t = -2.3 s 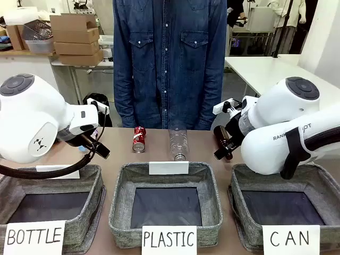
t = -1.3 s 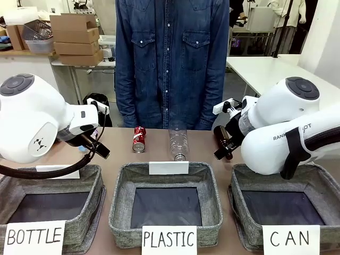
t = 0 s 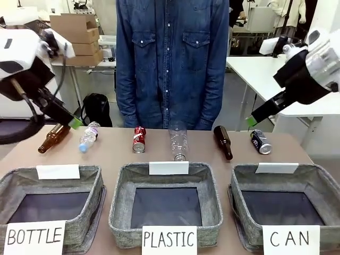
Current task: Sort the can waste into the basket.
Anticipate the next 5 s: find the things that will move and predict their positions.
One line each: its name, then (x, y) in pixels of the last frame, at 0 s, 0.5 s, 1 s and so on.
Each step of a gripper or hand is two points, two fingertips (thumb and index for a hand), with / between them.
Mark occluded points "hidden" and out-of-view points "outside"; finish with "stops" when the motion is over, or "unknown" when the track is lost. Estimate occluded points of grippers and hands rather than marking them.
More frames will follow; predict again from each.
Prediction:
dark brown glass bottle: (223, 141) (223, 141) (223, 141) (223, 141) (217, 135) (204, 117) (181, 70) (164, 37) (131, 91) (61, 191) (50, 205)
hand on the left: outside outside outside outside outside outside outside (156, 39)/(163, 54) (130, 88)/(129, 99) (70, 184)/(47, 201) (69, 185)/(44, 201)
hand on the right: outside outside outside (191, 122)/(195, 127) (199, 115)/(205, 125) (198, 112)/(210, 121) (182, 69)/(179, 78) (172, 38)/(156, 52) (188, 74)/(175, 93) (198, 128)/(201, 131) (197, 128)/(200, 131)
robot's left gripper: (77, 126)/(63, 108) (24, 117)/(39, 117) outside/(23, 85) outside/(19, 89) (0, 69)/(28, 93) (100, 85)/(101, 106) (47, 69)/(56, 95) (31, 72)/(43, 99) outside/(11, 93) outside outside
robot's right gripper: (269, 111)/(248, 121) (306, 116)/(307, 99) (320, 109)/(329, 73) (324, 114)/(333, 78) stops

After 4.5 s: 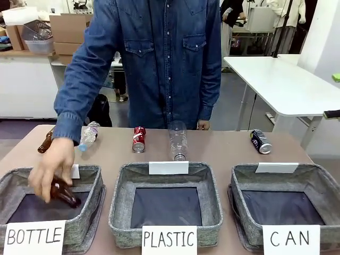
dark brown glass bottle: (61, 191) (50, 205) stops
crushed red can: (139, 140) (139, 140) (139, 140) (139, 140) (139, 140) (139, 140) (138, 140) (137, 140) (132, 137) (89, 111) (37, 110)
large clear plastic bottle: (178, 141) (178, 141) (178, 141) (178, 141) (178, 141) (178, 141) (178, 141) (178, 141) (175, 125) (169, 34) (157, 30)
hand on the left: (70, 184)/(47, 201) (69, 185)/(44, 201) (143, 107)/(141, 111) outside outside outside outside outside outside outside outside
hand on the right: (198, 128)/(201, 131) (197, 128)/(200, 131) (192, 129)/(196, 134) (189, 128)/(192, 134) outside outside outside (168, 132)/(179, 138) (175, 108)/(181, 132) (181, 35)/(165, 47) (174, 28)/(152, 49)
robot's left gripper: outside outside outside (32, 80)/(38, 107) (121, 112)/(108, 128) (145, 130)/(127, 136) (147, 136)/(128, 137) (145, 138)/(132, 138) (140, 138)/(132, 138) (108, 117)/(101, 116) (38, 89)/(36, 88)

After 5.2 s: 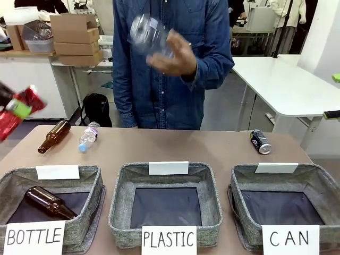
small plastic bottle with blue cap: (89, 137) (89, 137) (89, 137) (89, 137) hidden (89, 137) (89, 137) (89, 137) (89, 137) (98, 136) (130, 90)
crushed red can: (16, 113) (33, 141) (2, 140) (22, 146) (113, 158) (235, 180) (289, 179) (277, 173) (288, 204) (299, 220) (300, 222)
large clear plastic bottle: (152, 39) (151, 190) (160, 208) (161, 206) stops
hand on the left: outside outside outside outside outside outside outside outside (126, 111)/(123, 118) (109, 129)/(95, 134) (131, 89)/(126, 92)
hand on the right: (169, 33)/(148, 59) (145, 171)/(162, 185) (142, 197)/(151, 210) (166, 127)/(168, 139) (177, 117)/(183, 122) outside outside outside outside outside outside
robot's left gripper: (27, 117)/(31, 115) (41, 142)/(49, 139) (5, 153)/(17, 147) outside/(9, 150) (119, 165)/(128, 156) (245, 195)/(248, 183) (304, 187)/(302, 173) (287, 177)/(282, 152) (293, 173)/(287, 148) (246, 184)/(240, 160) (144, 146)/(142, 133)
robot's right gripper: (325, 114)/(334, 79) (325, 114)/(334, 79) (325, 114)/(334, 79) (325, 115)/(334, 79) (325, 114)/(334, 79) outside outside stops

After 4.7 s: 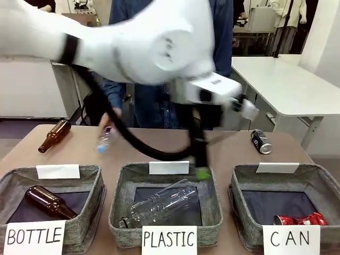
small plastic bottle with blue cap: (107, 136) (145, 59) (158, 37) (144, 114) (140, 186) (144, 201) stops
hand on the left: (116, 129)/(102, 135) (141, 63)/(141, 64) (147, 43)/(154, 45) (146, 109)/(143, 117) (157, 170)/(143, 186) (161, 164)/(151, 177) (153, 137)/(149, 144) (139, 126)/(137, 131) (130, 129)/(128, 135) (130, 129)/(127, 135) outside
robot's left gripper: (204, 177)/(201, 157) (110, 131)/(106, 124) (25, 103)/(24, 115) outside/(1, 124) outside/(4, 117) stops
robot's right gripper: outside outside outside outside outside outside (313, 118)/(296, 105) (296, 121)/(274, 120) (282, 120)/(262, 120) (272, 128)/(253, 129) (269, 138)/(251, 138)

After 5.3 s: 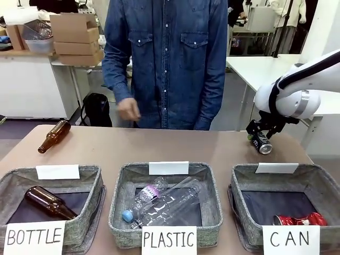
amber glass bottle: (55, 136) (54, 137) (127, 92) (161, 52) (162, 43) (79, 140) (35, 202) (28, 212) stops
dented black can: (261, 142) (261, 142) (263, 142) (265, 139) (278, 134) (302, 149) (316, 168) (314, 176) (264, 205) stops
hand on the left: (139, 116)/(135, 120) (67, 137)/(46, 134) (126, 87)/(127, 94) (152, 54)/(164, 57) (151, 47)/(163, 49) (83, 131)/(73, 143) (42, 188)/(28, 209) (43, 190)/(27, 205) (136, 115)/(133, 122) outside outside
robot's right gripper: (265, 139)/(250, 139) (258, 141)/(255, 141) (261, 141)/(253, 141) (261, 140)/(253, 140) (273, 135)/(264, 134) (290, 143)/(285, 146) (303, 172)/(311, 179) (303, 167)/(312, 175) (302, 161)/(317, 174) (296, 158)/(311, 168) (290, 120)/(304, 99)

